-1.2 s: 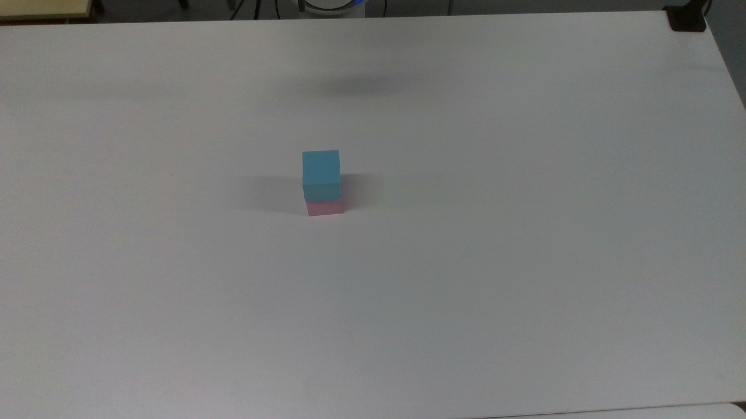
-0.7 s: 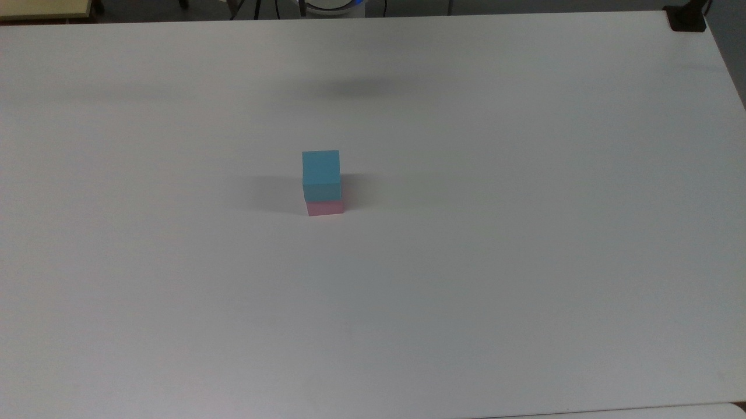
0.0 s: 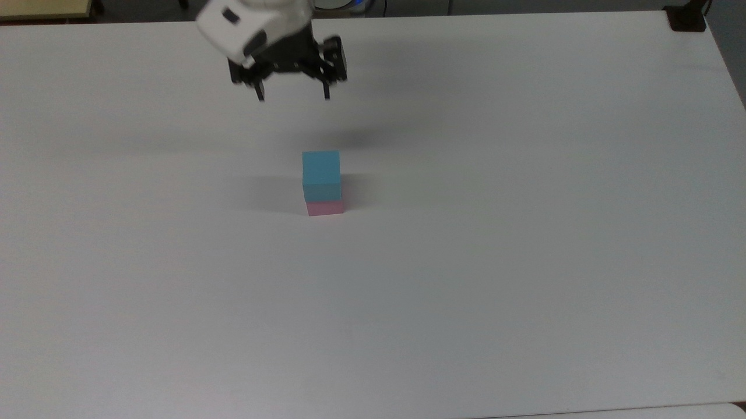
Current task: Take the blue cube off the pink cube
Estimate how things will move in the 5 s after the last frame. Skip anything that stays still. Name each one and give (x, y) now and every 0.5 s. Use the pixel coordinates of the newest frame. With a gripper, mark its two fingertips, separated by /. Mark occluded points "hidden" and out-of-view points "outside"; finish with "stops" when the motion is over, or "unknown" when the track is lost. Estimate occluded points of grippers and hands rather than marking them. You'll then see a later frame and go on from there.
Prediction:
blue cube: (322, 176) (322, 176) (323, 175) (322, 163) (378, 156) (458, 174) (486, 194) (492, 206) (485, 211) (478, 215) (478, 215)
black two-finger robot gripper: (261, 100)/(328, 99) (290, 160)/(348, 156) (303, 176)/(351, 173) (301, 165)/(343, 161) (359, 157)/(399, 151) (443, 176)/(479, 167) (472, 195)/(507, 188) (476, 209)/(513, 205) (460, 212)/(506, 209) (437, 208)/(494, 205) (383, 169)/(446, 164)

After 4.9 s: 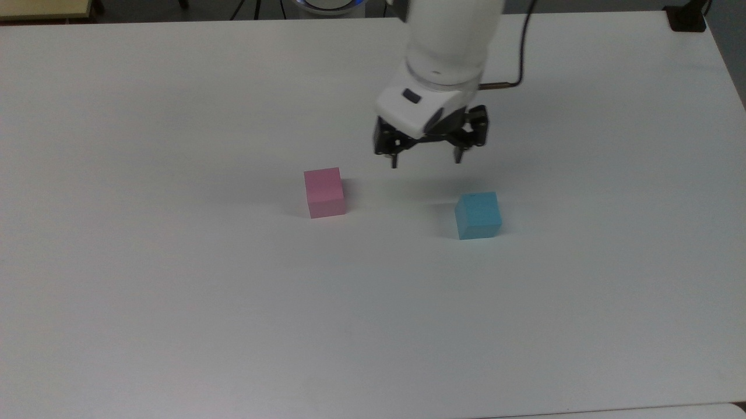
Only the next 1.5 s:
black two-finger robot gripper: (394, 168)/(457, 163) (301, 181)/(359, 177) (296, 142)/(359, 136) (227, 38)/(297, 41)

